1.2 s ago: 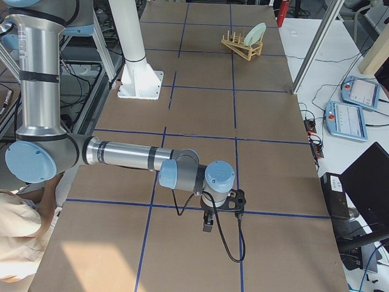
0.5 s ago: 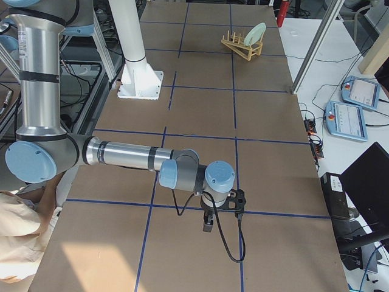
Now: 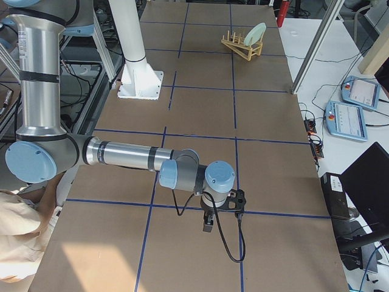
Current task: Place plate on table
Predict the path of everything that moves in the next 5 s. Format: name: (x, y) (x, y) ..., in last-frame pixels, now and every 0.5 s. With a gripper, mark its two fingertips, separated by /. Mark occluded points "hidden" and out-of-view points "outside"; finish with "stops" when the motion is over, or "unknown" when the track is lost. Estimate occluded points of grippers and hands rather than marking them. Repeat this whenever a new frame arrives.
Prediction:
pale green plate: (255, 34) (255, 34) (255, 34) (255, 34) (255, 34) (254, 31) (254, 27) (254, 22) (243, 31) (228, 47) (212, 63)
right gripper: outside outside outside outside (258, 24)/(266, 19) (259, 21)/(266, 17) (260, 16)/(265, 14) (262, 11)/(265, 10) (253, 24)/(254, 22) (237, 46)/(237, 44) (221, 69)/(221, 66)

